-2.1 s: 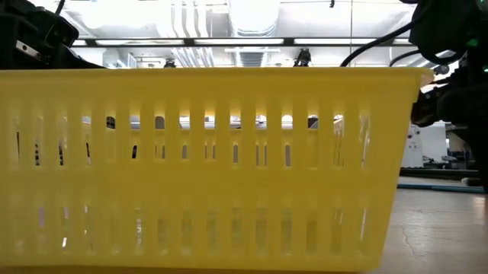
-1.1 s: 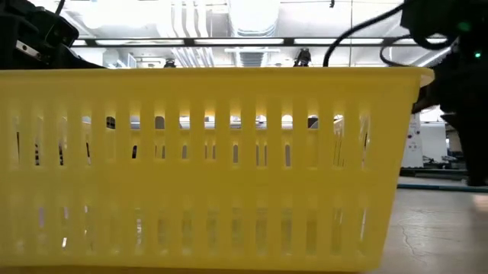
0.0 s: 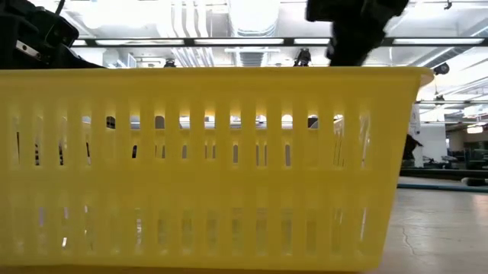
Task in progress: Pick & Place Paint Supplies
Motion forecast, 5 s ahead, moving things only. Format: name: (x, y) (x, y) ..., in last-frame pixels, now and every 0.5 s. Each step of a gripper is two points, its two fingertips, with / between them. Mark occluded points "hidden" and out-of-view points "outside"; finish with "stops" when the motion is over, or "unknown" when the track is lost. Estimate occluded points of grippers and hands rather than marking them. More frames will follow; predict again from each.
right gripper: (335, 85)/(332, 87) (278, 85)/(275, 87) (254, 107)/(252, 108) (235, 128)/(233, 128) (235, 140)/(234, 140) (239, 135)/(238, 136) (262, 111)/(259, 115) (284, 87)/(281, 93) (363, 98)/(357, 102) (428, 145)/(423, 144) (464, 169)/(457, 167)

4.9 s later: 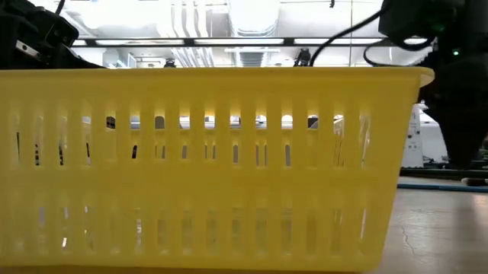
dark-handled paintbrush with gold ferrule: (465, 185) (465, 185) (465, 185) (465, 185) (465, 185) (465, 185) (466, 183) (461, 170) (427, 135) (368, 100) (308, 76)
right gripper: (462, 167)/(454, 165) (473, 176)/(468, 173) (484, 185)/(482, 180) (486, 188)/(486, 184) (486, 188)/(486, 184) (486, 188)/(486, 185) (486, 185)/(486, 183) (479, 174)/(478, 172) (436, 138)/(433, 137) (366, 98)/(364, 98) (301, 72)/(299, 71)

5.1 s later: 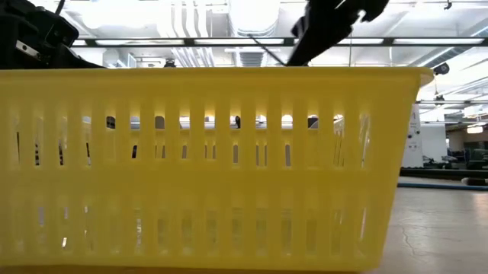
dark-handled paintbrush with gold ferrule: (296, 72) (264, 105) hidden hidden hidden hidden hidden hidden hidden hidden hidden
right gripper: (288, 66)/(286, 65) (257, 101)/(255, 101) (249, 135)/(247, 135) (247, 142)/(246, 142) (245, 142)/(244, 142) (252, 116)/(251, 119) (265, 75)/(263, 79) (343, 105)/(338, 109) (399, 142)/(391, 142) (415, 170)/(409, 167) (416, 176)/(410, 172)

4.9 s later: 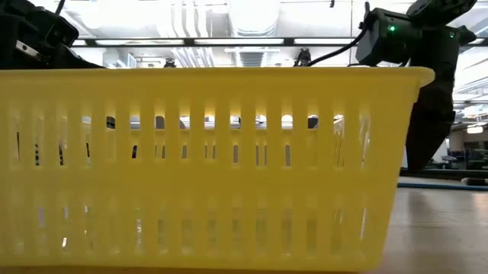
blue paintbrush: (416, 186) (416, 186) (416, 186) (414, 185) (410, 184) (400, 172) (372, 143) hidden hidden hidden hidden
right gripper: (415, 174)/(409, 170) (419, 185)/(413, 181) (417, 187)/(412, 184) (413, 187)/(409, 185) (409, 186)/(406, 184) (401, 173)/(398, 171) (374, 143)/(372, 142) (335, 109)/(332, 109) (293, 107)/(291, 108) (266, 129)/(265, 129) (266, 142)/(264, 142)

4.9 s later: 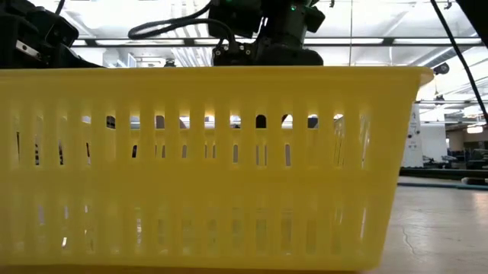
right gripper: (266, 142)/(265, 142) (265, 142)/(264, 142) (265, 140)/(264, 142) (266, 109)/(264, 113) (321, 75)/(316, 80) (382, 118)/(377, 119) (431, 155)/(426, 153) (434, 169)/(429, 167) (437, 183)/(431, 180) (438, 188)/(433, 185) (431, 183)/(427, 182)

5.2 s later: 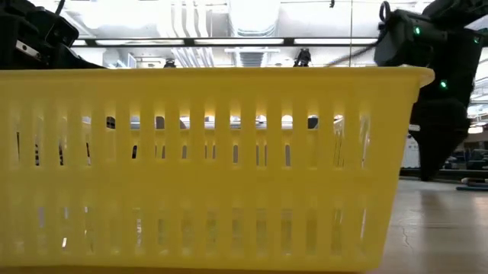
teal paintbrush: (419, 179) hidden hidden hidden (261, 127) hidden hidden hidden hidden hidden hidden
right gripper: (427, 180)/(423, 179) (390, 138)/(387, 137) (353, 95)/(350, 96) (299, 85)/(297, 87) (266, 128)/(265, 128) (267, 142)/(265, 141) (268, 156)/(266, 155) (268, 158)/(266, 158) (267, 144)/(265, 145) (277, 122)/(274, 125) (293, 104)/(290, 108)

